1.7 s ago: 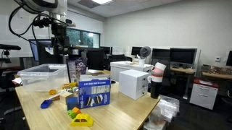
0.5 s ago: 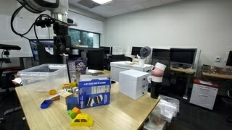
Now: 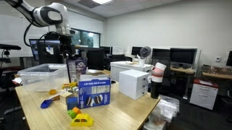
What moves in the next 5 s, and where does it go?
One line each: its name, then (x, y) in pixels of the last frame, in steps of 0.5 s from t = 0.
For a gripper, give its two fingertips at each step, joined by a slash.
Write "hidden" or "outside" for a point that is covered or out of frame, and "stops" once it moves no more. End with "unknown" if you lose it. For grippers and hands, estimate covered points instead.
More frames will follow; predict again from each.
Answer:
purple snack bag: (77, 71) (77, 71) (77, 71) (77, 72) (77, 72) (77, 72) (77, 71) (74, 72) stops
gripper: (73, 60)/(66, 58) (74, 59)/(68, 57) (81, 66)/(75, 65) (79, 68)/(73, 67) (77, 69)/(74, 68) (75, 69)/(75, 69) (75, 67)/(75, 67) (73, 61)/(73, 61) (72, 58)/(72, 58) (72, 58)/(70, 58) (73, 60)/(68, 59)

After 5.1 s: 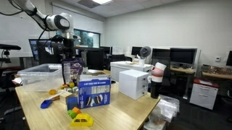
gripper: (73, 61)/(67, 60) (71, 67)/(66, 66) (71, 71)/(66, 69) (70, 72)/(66, 70) (69, 72)/(67, 71) (68, 72)/(68, 72) (69, 67)/(69, 67) (69, 65)/(69, 65) (67, 64)/(67, 64) (66, 62)/(65, 62) (65, 61)/(65, 61)

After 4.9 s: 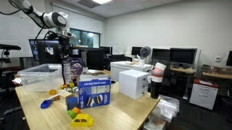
gripper: (65, 61)/(65, 61) (66, 57)/(66, 57) (66, 55)/(66, 55) (67, 54)/(66, 53) (72, 50)/(72, 50) (69, 41)/(69, 41) (68, 38)/(67, 37) (65, 52)/(61, 48) (64, 62)/(57, 58) (68, 55)/(60, 54) (69, 49)/(59, 49)

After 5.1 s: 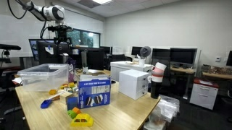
purple snack bag: (69, 72) (69, 72) (69, 72) (69, 72) (69, 72) (69, 72) (70, 72) (70, 73) (68, 73) (65, 73) (63, 73)
clear plastic bin: (44, 77) (44, 77) (44, 77) (44, 77) (44, 77) (44, 77) (44, 77) (43, 77) (42, 77) (39, 77) (37, 78)
gripper: (69, 49)/(60, 49) (70, 50)/(60, 50) (72, 54)/(62, 54) (73, 59)/(63, 59) (75, 60)/(65, 60) (78, 62)/(69, 63) (80, 63)/(70, 64) (78, 66)/(69, 66) (71, 69)/(69, 69) (67, 70)/(66, 70) (65, 68)/(65, 68)

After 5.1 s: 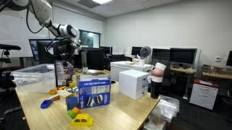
gripper: (66, 66)/(65, 66) (68, 63)/(68, 63) (69, 59)/(69, 59) (72, 54)/(71, 54) (79, 51)/(79, 51) (78, 53)/(77, 53) (76, 54)/(72, 53) (76, 54)/(72, 53) (76, 54)/(72, 53) (79, 54)/(73, 53) (80, 58)/(72, 57)

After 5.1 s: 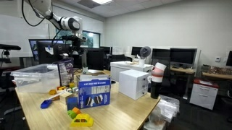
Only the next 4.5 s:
purple snack bag: (66, 73) (66, 73) (66, 73) (66, 73) (66, 73) (66, 73) (67, 73) (67, 73) (69, 72) (70, 72)
gripper: (79, 59)/(72, 57) (79, 62)/(71, 61) (80, 65)/(72, 64) (79, 66)/(74, 66) (78, 67)/(77, 67) (78, 67)/(77, 67) (78, 67)/(78, 67) (79, 67)/(78, 67) (80, 66)/(80, 66) (79, 64)/(79, 63)

